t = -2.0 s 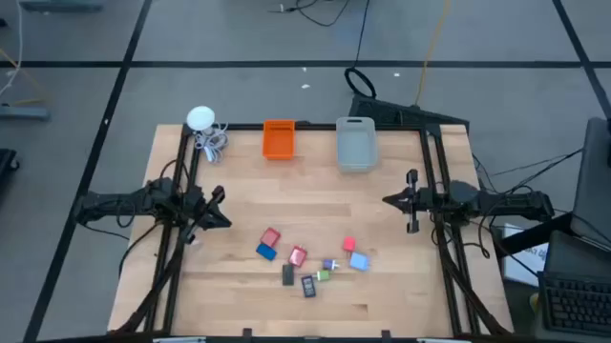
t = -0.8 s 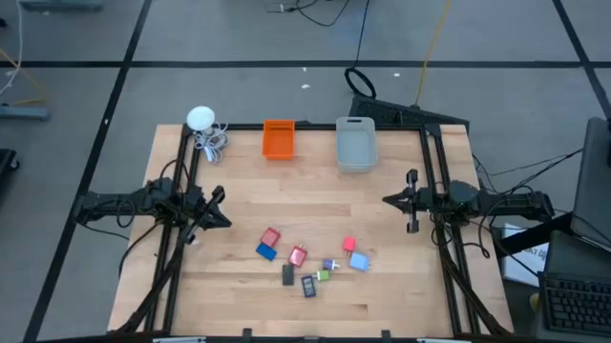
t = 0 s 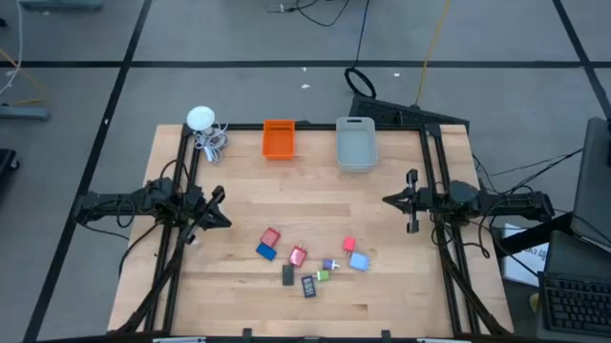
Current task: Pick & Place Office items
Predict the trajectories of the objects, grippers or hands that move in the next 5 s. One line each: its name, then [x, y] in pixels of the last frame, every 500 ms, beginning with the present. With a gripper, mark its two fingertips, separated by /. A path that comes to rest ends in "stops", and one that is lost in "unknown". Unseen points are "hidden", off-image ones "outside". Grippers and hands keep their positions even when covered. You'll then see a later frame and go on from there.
light blue charger: [359, 261] [359, 261] [359, 261] [359, 261] [359, 261] [359, 261] [356, 265] [349, 277] [350, 269] stops
robot's right gripper: [383, 200]/[383, 200] [383, 200]/[383, 200] [387, 191]/[387, 191] [402, 215]/[399, 211] [422, 294]/[404, 276] [365, 265]/[365, 250] [358, 268]/[358, 254] [355, 286]/[353, 272] [357, 273]/[355, 256] [354, 273]/[351, 254] [352, 275]/[348, 260]

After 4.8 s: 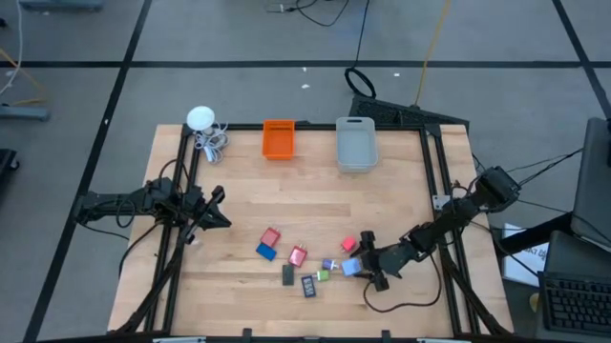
light blue charger: [351, 267] [349, 271] [350, 269] [344, 243] [337, 194] [350, 154] [350, 137] [347, 126] [348, 129] [349, 129] hidden
robot's right gripper: [352, 275]/[348, 258] [350, 277]/[346, 264] [352, 276]/[348, 262] [344, 248]/[342, 233] [336, 198]/[339, 185] [346, 156]/[352, 146] [343, 138]/[350, 130] [343, 130]/[351, 124] stops

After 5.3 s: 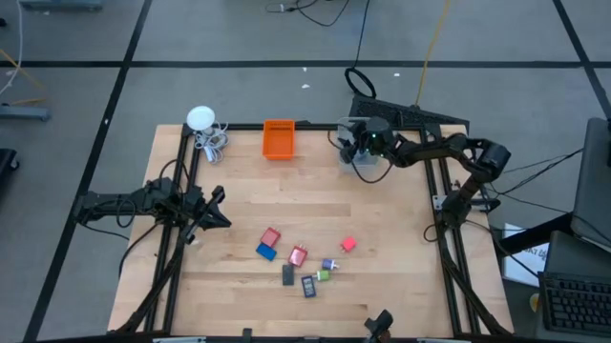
robot's right gripper: [337, 136]/[346, 127] [320, 161]/[326, 149] [313, 218]/[313, 203] [339, 261]/[334, 246] [344, 259]/[338, 245] [346, 248]/[340, 230] [349, 248]/[344, 230] [352, 251]/[346, 234] [350, 249]/[345, 232] [349, 252]/[344, 236] [348, 253]/[344, 237]

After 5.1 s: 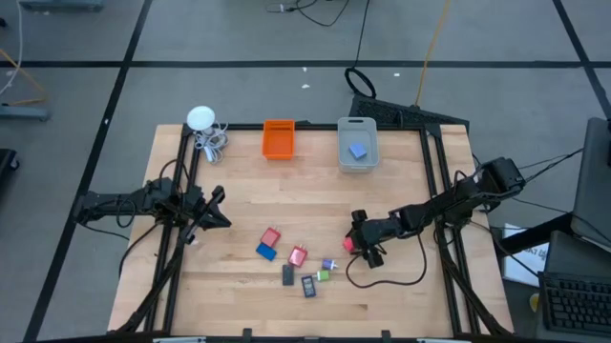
small bright red charger: [348, 244] [348, 245] [347, 245] [347, 246] [345, 246] [340, 244] [332, 237] [329, 231] [326, 219] [323, 203] [323, 196]
robot's left gripper: [230, 224]/[229, 226] [230, 224]/[229, 226] [230, 224]/[229, 226] [230, 224]/[229, 226] [230, 224]/[229, 226] [230, 224]/[229, 226] [230, 224]/[229, 226] [230, 224]/[229, 226] [230, 224]/[229, 226] [230, 215]/[229, 217] [225, 211]/[224, 213]
robot's right gripper: [348, 253]/[344, 237] [348, 252]/[344, 239] [348, 250]/[345, 240] [345, 250]/[342, 240] [344, 250]/[341, 240] [336, 249]/[334, 239] [328, 242]/[326, 231] [325, 235]/[323, 224] [322, 223]/[321, 212] [318, 205]/[318, 195] [318, 201]/[318, 190]

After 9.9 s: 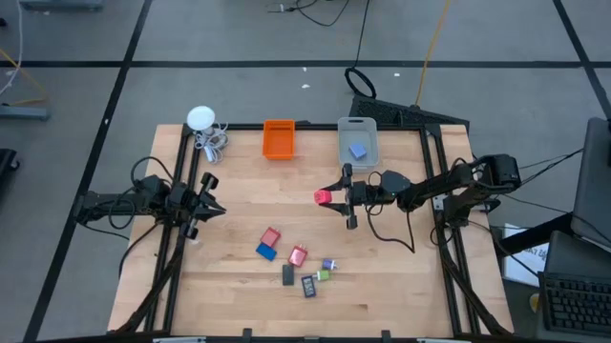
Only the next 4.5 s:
small bright red charger: [323, 196] [323, 196] [323, 191] [323, 187] [324, 186] [324, 186] [325, 183] [326, 181] stops
robot's right gripper: [318, 200]/[318, 188] [318, 199]/[318, 188] [318, 196]/[318, 185] [318, 190]/[319, 180] [319, 189]/[320, 179] [319, 189]/[320, 179] [318, 190]/[319, 180] [322, 183]/[322, 173] stops

